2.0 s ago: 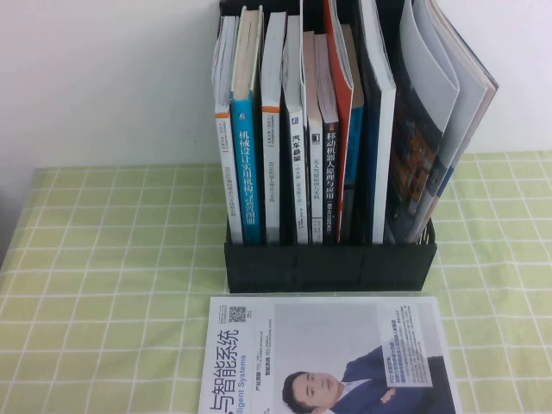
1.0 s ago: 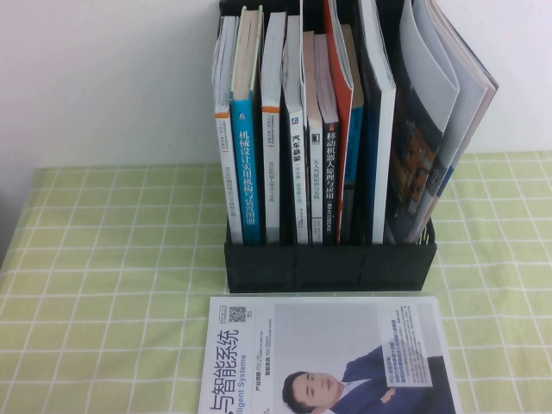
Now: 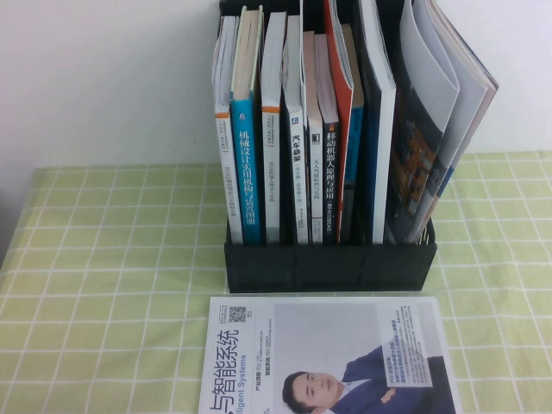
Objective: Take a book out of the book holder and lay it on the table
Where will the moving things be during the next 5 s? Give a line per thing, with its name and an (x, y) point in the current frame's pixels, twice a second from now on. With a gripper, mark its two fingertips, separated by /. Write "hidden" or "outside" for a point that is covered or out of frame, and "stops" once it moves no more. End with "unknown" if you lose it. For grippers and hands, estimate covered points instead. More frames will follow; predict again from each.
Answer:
robot's left gripper: outside outside outside outside outside outside (156, 211)/(156, 211) (326, 73)/(326, 73) (400, 17)/(400, 17) (346, 32)/(346, 32) (287, 70)/(287, 70)
robot's right gripper: outside outside outside outside outside outside outside (504, 210)/(510, 208) (444, 191)/(460, 178) (378, 129)/(400, 115) (371, 150)/(393, 138)

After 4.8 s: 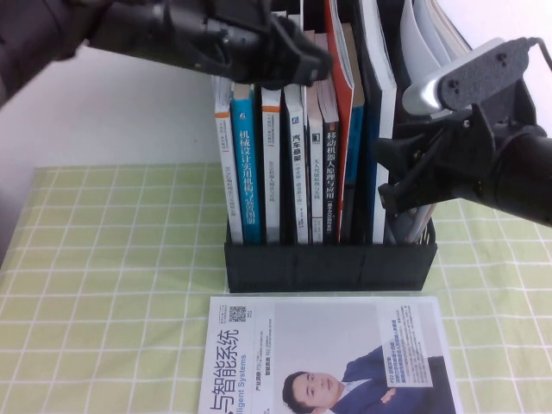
white and blue catalogue book: (377, 123) (377, 123) (383, 123) (389, 126) (407, 106) (388, 139) (335, 257) (346, 321) (347, 354) (338, 376) (339, 374)
robot's left gripper: (329, 67)/(329, 67) (342, 53)/(342, 53) (375, 105)/(375, 105) (372, 104)/(372, 104) (360, 89)/(360, 89) (262, 6)/(262, 6) (31, 160)/(31, 160) (87, 317)/(87, 317) (88, 313)/(88, 313) (90, 314)/(90, 314) (88, 324)/(88, 324)
robot's right gripper: (371, 151)/(392, 138) (372, 149)/(394, 138) (368, 144)/(397, 132) (349, 130)/(375, 120) (407, 30)/(420, 27) outside (351, 294)/(348, 273) (294, 312)/(293, 297) (265, 389)/(264, 375) outside outside/(266, 389)

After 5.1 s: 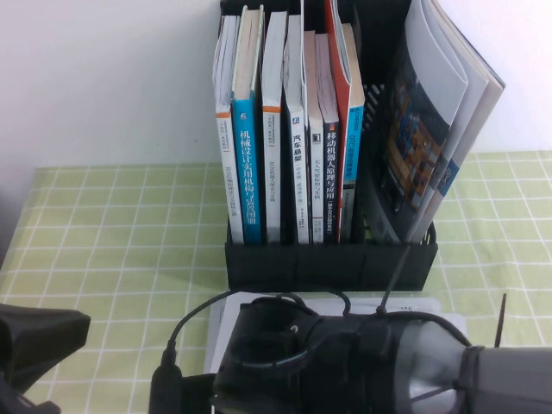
robot's left gripper: (88, 326)/(88, 326) (31, 282)/(31, 282) (2, 357)/(2, 357) (35, 376)/(35, 376) (41, 384)/(41, 384) (42, 392)/(42, 392) outside outside outside stops
robot's right gripper: outside/(259, 405) (257, 334)/(257, 327) (401, 280)/(401, 280) (538, 335)/(538, 335) outside outside outside outside outside outside outside

